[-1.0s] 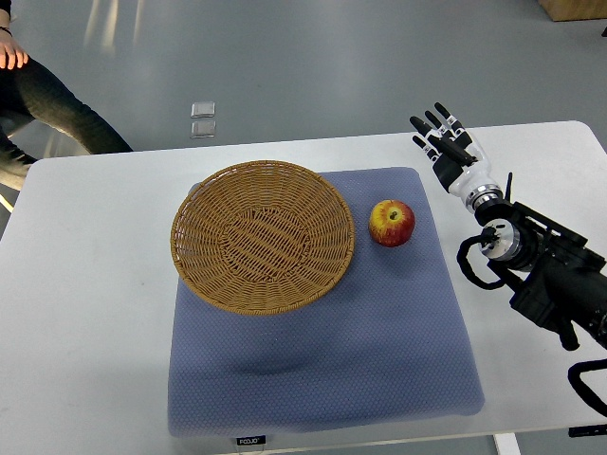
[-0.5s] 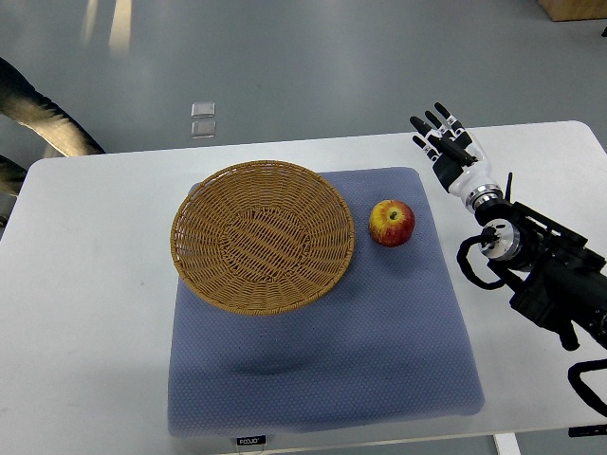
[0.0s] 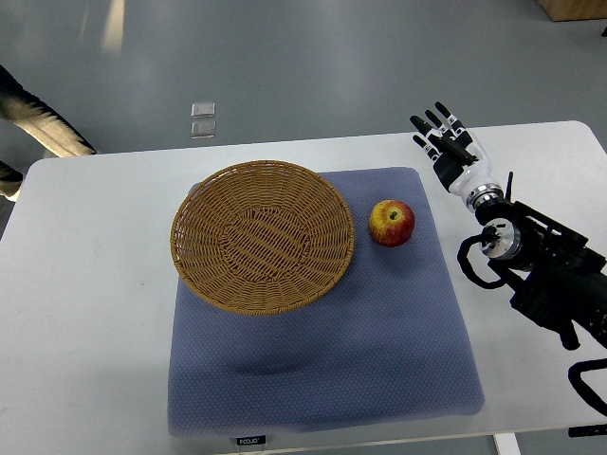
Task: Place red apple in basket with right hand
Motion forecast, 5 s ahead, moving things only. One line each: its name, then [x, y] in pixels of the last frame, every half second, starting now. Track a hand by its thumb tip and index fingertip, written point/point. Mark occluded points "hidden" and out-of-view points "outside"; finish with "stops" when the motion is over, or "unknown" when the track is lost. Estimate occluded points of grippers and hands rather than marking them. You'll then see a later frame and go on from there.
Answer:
red apple: [392, 224] [392, 224] [392, 224] [392, 224] [392, 224] [392, 224] [392, 224] [391, 224] [390, 214] [389, 188] [325, 144]
black and white five-fingered robot hand: [413, 118]/[437, 104] [412, 109]/[437, 93] [411, 99]/[436, 81] [398, 83]/[417, 31] [379, 153]/[350, 85] [388, 202]/[344, 142] [405, 239]/[357, 192] [403, 247]/[359, 209] [398, 236]/[363, 205] [396, 211]/[361, 181] [336, 168]/[295, 135]

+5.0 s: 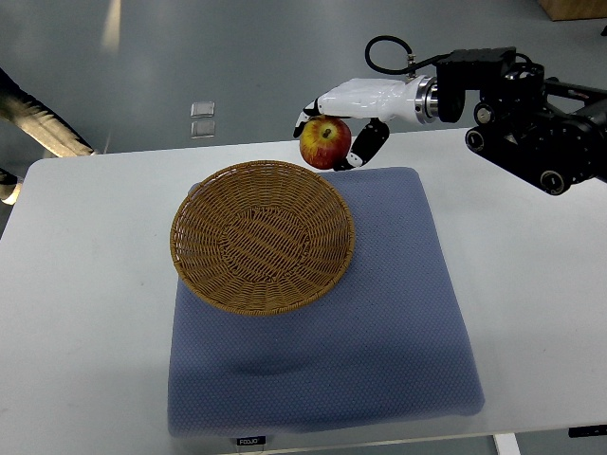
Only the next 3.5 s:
red apple: [325, 143] [267, 200] [270, 216] [273, 233] [289, 233] [292, 229] stops
black and white five-fingered robot hand: [337, 168]/[296, 135] [281, 223]/[237, 193] [282, 238]/[234, 206] [283, 254]/[230, 218] [288, 237]/[232, 188] [301, 171]/[265, 108] [343, 100]/[345, 39] [388, 70]/[411, 31]

